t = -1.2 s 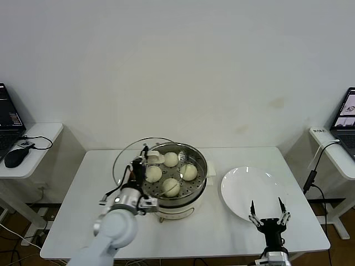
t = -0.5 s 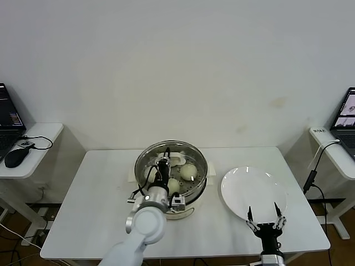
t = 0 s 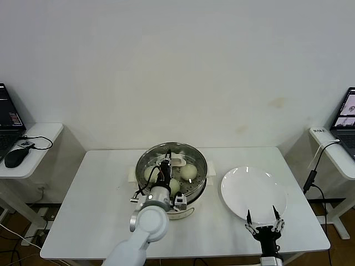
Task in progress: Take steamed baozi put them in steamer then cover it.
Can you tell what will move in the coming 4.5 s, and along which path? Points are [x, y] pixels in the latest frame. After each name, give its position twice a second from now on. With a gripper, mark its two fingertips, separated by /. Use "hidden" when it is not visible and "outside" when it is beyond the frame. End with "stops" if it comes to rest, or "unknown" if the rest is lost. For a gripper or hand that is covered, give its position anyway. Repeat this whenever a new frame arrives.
robot's left gripper: [170, 149]/[170, 151] [170, 150]/[170, 151] [167, 148]/[169, 157] [147, 155]/[157, 172] [101, 183]/[126, 193] [88, 209]/[114, 210] [83, 216]/[108, 216] stops
robot's right gripper: [273, 206]/[249, 210] [271, 207]/[247, 211] [269, 209]/[246, 213] [268, 211]/[245, 215] [261, 212]/[237, 217] [256, 218]/[232, 224] [252, 219]/[228, 225] [249, 221]/[226, 227] stops

